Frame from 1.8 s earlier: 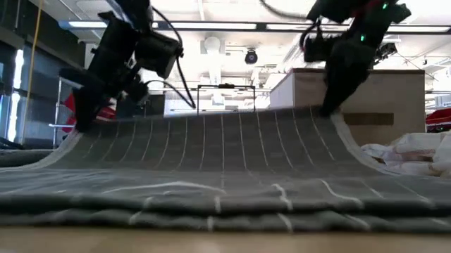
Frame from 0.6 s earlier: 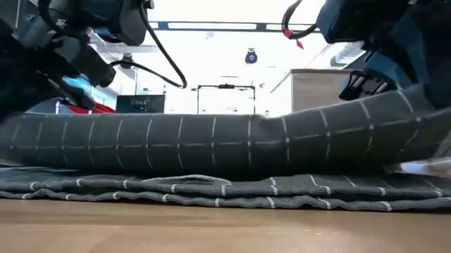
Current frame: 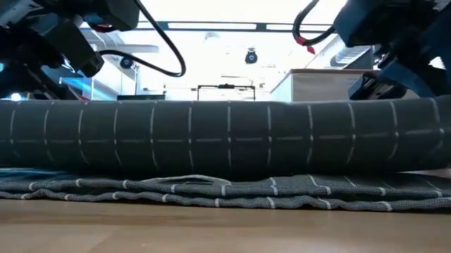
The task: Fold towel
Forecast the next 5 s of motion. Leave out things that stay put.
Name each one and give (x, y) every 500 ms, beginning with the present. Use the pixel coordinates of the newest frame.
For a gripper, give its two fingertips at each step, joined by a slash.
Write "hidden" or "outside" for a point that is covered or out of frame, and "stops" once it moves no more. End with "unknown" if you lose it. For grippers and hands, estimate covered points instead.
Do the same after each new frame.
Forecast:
dark gray checked towel: (225, 155) (225, 164) (225, 173) (213, 176) (182, 169) (169, 167) (169, 167) (169, 167) (172, 167) (204, 161) (251, 147)
left gripper: (0, 116)/(0, 118) (10, 134)/(14, 134) (21, 151)/(28, 150) (25, 158)/(34, 156) (21, 148)/(28, 144) (39, 132)/(44, 128) (72, 113)/(76, 110) (79, 109)/(83, 107) (79, 109)/(84, 107) (106, 102)/(110, 99) (124, 138)/(129, 136)
right gripper: (450, 111)/(450, 110) (435, 128)/(439, 127) (418, 146)/(426, 145) (389, 148)/(398, 147) (340, 127)/(347, 125) (313, 127)/(323, 126) (301, 141)/(317, 141) (298, 153)/(315, 153) (305, 161)/(314, 161) (337, 120)/(341, 120) (319, 77)/(323, 77)

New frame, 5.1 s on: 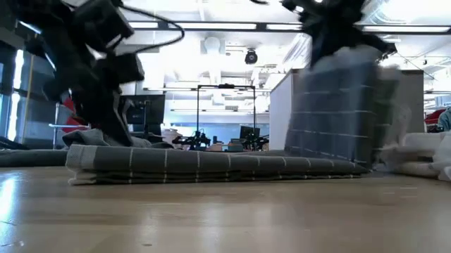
dark gray checked towel: (261, 144) (218, 144) (180, 144) (174, 141) (172, 144) (173, 149) (172, 150) (168, 154) (159, 159) (155, 161) (155, 161)
left gripper: (128, 148)/(133, 145) (126, 156)/(131, 154) (125, 159)/(131, 157) (125, 159)/(131, 157) (132, 123)/(138, 120) (144, 94)/(149, 91) (153, 123)/(158, 119) (151, 152)/(156, 149) (129, 155)/(135, 154) (140, 143)/(145, 141) (113, 153)/(120, 152)
right gripper: (312, 69)/(317, 69) (205, 71)/(210, 76) (133, 91)/(139, 98) (114, 78)/(132, 96) (155, 50)/(174, 66) (223, 52)/(236, 66) (217, 92)/(230, 104) (199, 103)/(211, 111) (213, 144)/(222, 146) (214, 120)/(222, 126) (197, 127)/(202, 130)

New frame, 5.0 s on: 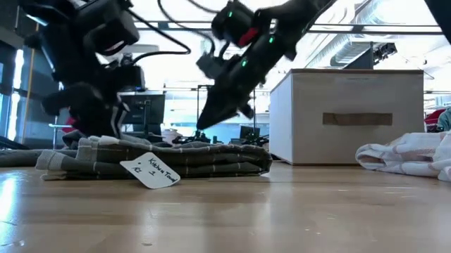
dark gray checked towel: (155, 161) (140, 159) (129, 160) (124, 161) (120, 163) (118, 164) (175, 166) (216, 165) (223, 165) stops
left gripper: (113, 153)/(120, 152) (103, 153)/(110, 152) (103, 139)/(109, 136) (90, 131)/(96, 128) (68, 128)/(74, 126) (42, 150)/(49, 148) (68, 170)/(74, 168) (145, 151)/(175, 145) (187, 151)/(213, 145) (217, 157)/(231, 153) (221, 158)/(233, 156)
right gripper: (197, 127)/(202, 130) (211, 153)/(218, 155) (203, 125)/(209, 128) (214, 92)/(219, 96) (236, 58)/(242, 60) outside outside outside outside outside outside

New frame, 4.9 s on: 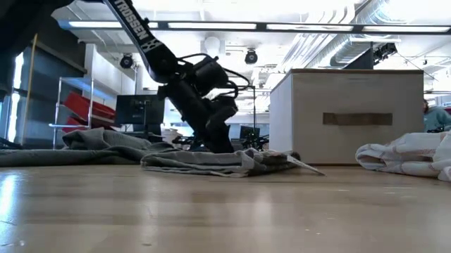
dark gray checked towel: (221, 162) (219, 160) (218, 159) (219, 159) (231, 159) (247, 158) (244, 157) stops
left gripper: (226, 160)/(234, 157) (198, 151)/(227, 151) (185, 149)/(220, 150) (192, 155)/(211, 155) (210, 159)/(218, 157) (231, 158)/(239, 157) (226, 133)/(232, 131) (204, 98)/(208, 96) (184, 83)/(188, 82) (177, 56)/(181, 54) (163, 12)/(168, 10)

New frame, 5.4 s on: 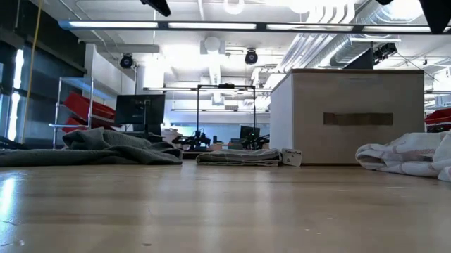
white towel with red checks: (417, 156) (417, 156) (417, 156) (417, 157) (416, 157) (411, 153) (308, 108) (222, 74) (331, 148) (321, 160) (321, 160)
left gripper: (166, 17)/(171, 14) (171, 64)/(175, 62) (163, 88)/(167, 86) (163, 87)/(167, 84) (163, 86)/(168, 81) (163, 86)/(168, 81) (166, 84)/(172, 79) (158, 84)/(165, 79) (161, 88)/(166, 82) (129, 91)/(133, 89) (81, 57)/(89, 54)
right gripper: (434, 34)/(441, 32) (450, 49)/(450, 46) (450, 89)/(450, 86) (439, 115)/(443, 113) (427, 142)/(434, 140) (435, 137)/(442, 135) outside outside (437, 77)/(445, 76) (378, 59)/(386, 51) (268, 47)/(299, 47)

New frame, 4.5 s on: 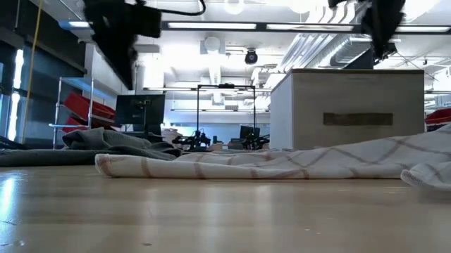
white towel with red checks: (321, 160) (321, 160) (321, 160) (321, 160) (321, 160) (321, 160) (321, 160) (303, 144) (327, 131) (349, 120) (353, 122)
left gripper: (129, 91)/(133, 89) (81, 57)/(89, 54) (53, 41)/(63, 39) (39, 38)/(49, 36) (25, 34)/(35, 33) (25, 38)/(36, 37) (30, 41)/(40, 39) (65, 44)/(75, 41) (113, 55)/(132, 52) (153, 75)/(183, 73) (210, 89)/(229, 83)
right gripper: (378, 59)/(386, 51) (268, 47)/(299, 47) (197, 65)/(229, 70) (152, 103)/(172, 110) (106, 141)/(114, 150) (113, 166)/(123, 168) (117, 167)/(122, 169) (177, 54)/(185, 57) outside outside outside

